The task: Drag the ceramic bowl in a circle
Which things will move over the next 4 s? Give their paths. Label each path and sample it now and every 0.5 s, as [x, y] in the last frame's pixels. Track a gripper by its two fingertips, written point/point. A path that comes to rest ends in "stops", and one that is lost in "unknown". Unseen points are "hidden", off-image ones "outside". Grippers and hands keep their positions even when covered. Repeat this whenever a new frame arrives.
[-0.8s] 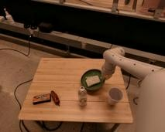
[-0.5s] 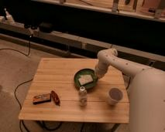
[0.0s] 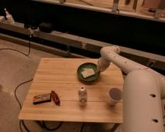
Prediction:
green ceramic bowl: [88, 73] [105, 70] [94, 77] [76, 83] [83, 76] [89, 71] [92, 76] [86, 81] [81, 78]
white rectangular sponge: [88, 73] [105, 71] [94, 77] [76, 84] [82, 77] [88, 72] [92, 77] [86, 82] [81, 79]
robot's right gripper: [102, 73]/[98, 72] [119, 71]/[114, 70] [106, 78]/[101, 78] [90, 81]/[86, 81] [96, 73]/[92, 73] [103, 70]/[98, 70] [106, 77]/[101, 77] [100, 80]/[95, 80] [95, 76]/[91, 76]

